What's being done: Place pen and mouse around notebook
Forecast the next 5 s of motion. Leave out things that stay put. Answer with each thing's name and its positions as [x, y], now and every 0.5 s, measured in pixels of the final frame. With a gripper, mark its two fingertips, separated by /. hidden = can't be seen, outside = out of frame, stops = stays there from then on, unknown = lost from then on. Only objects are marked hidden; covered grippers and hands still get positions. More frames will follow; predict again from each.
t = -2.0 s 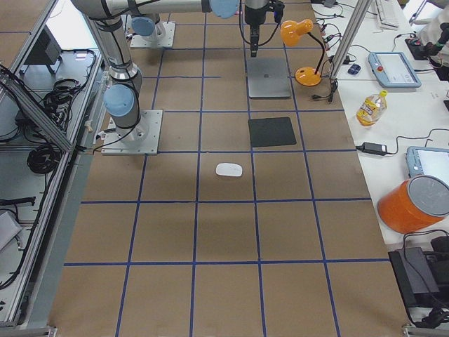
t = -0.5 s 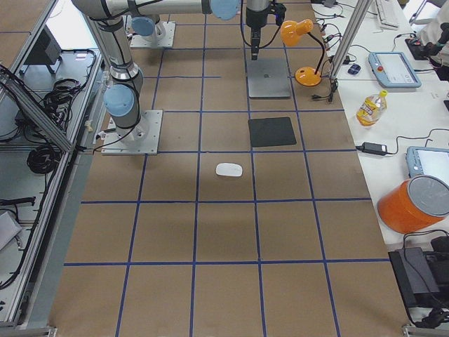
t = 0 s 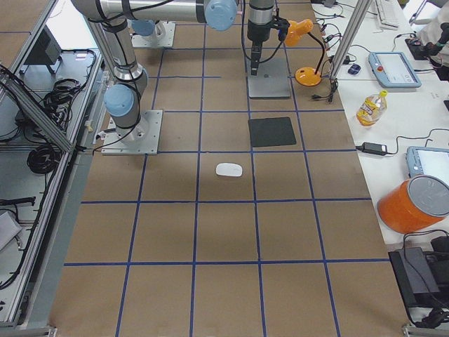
white computer mouse: [229, 170] [229, 170] [229, 170] [229, 170] [229, 170] [229, 170] [229, 170] [229, 170] [229, 170] [235, 168] [245, 158]
pink pen: [232, 13] hidden hidden hidden hidden [232, 13] [232, 12] [232, 12] [232, 11] [236, 7] [240, 11]
robot's left gripper: outside outside outside outside outside [229, 3]/[231, 10] [230, 7]/[231, 14] [230, 9]/[231, 15] [231, 12]/[231, 13] [233, 7]/[234, 8] [242, 10]/[243, 11]
robot's right gripper: [256, 62]/[254, 76] [250, 78]/[249, 93] [242, 94]/[241, 109] [238, 117]/[237, 133] [234, 140]/[234, 157] [232, 152]/[232, 169] [232, 158]/[231, 175] [229, 161]/[229, 178] [229, 164]/[229, 177] [231, 165]/[231, 176] [248, 153]/[249, 164]

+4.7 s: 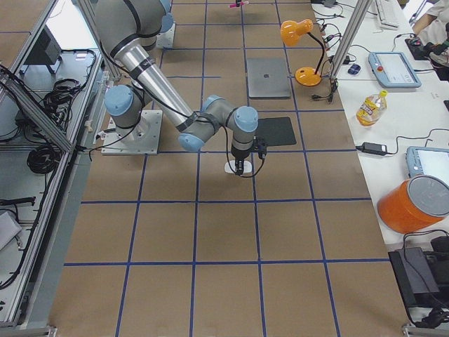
white computer mouse: [238, 167] [251, 150] [265, 133] stops
pink pen: [239, 4] [242, 17] [246, 30] [241, 45] [235, 62] [232, 70] [230, 74] [230, 75] stops
robot's left gripper: [237, 6]/[238, 7] [244, 16]/[245, 18] [245, 29]/[247, 30] [244, 46]/[246, 47] [237, 60]/[239, 61] [232, 69]/[234, 70] [230, 74]/[233, 75] [230, 76]/[233, 76] [228, 75]/[234, 76] [230, 66]/[242, 68] [239, 41]/[251, 46]
robot's right gripper: [237, 163]/[237, 174] [256, 139]/[258, 150] [265, 126]/[266, 136] [268, 126]/[269, 136] [268, 123]/[270, 138] [272, 107]/[275, 122] [264, 78]/[266, 95] [251, 55]/[251, 70] [243, 42]/[243, 57] [243, 38]/[241, 52] [243, 38]/[241, 52]

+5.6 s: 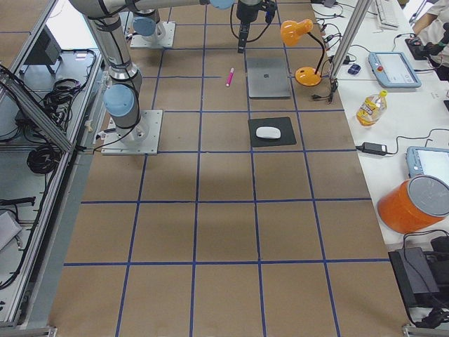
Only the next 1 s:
robot's left gripper: [242, 9]/[251, 15] outside outside

